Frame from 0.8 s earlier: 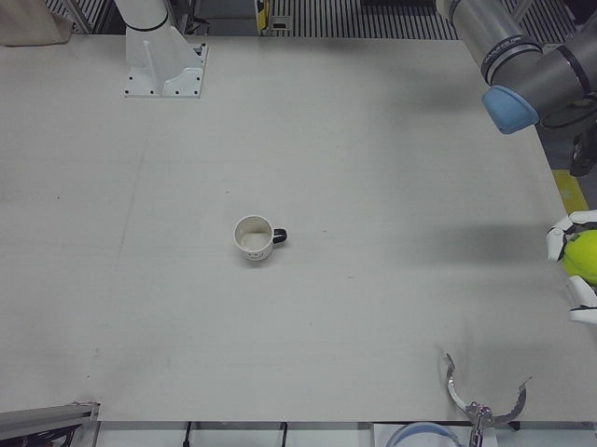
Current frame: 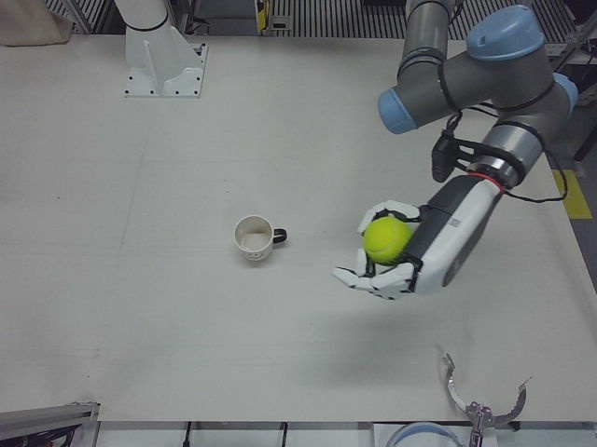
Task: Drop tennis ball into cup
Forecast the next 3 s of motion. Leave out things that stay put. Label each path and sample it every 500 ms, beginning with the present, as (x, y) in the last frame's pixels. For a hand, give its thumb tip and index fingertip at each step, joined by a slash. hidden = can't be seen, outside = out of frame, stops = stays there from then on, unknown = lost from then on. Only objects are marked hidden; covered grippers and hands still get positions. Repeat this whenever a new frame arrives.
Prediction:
yellow-green tennis ball: (388, 240) (334, 223) (280, 206) (261, 200) (260, 207) (258, 220) (257, 234)
white five-fingered robot hand: (361, 231)/(361, 251) (315, 213)/(310, 232) (268, 195)/(260, 212) (249, 182)/(237, 210) (272, 180)/(266, 239) (320, 187)/(329, 288) (367, 193)/(392, 338)

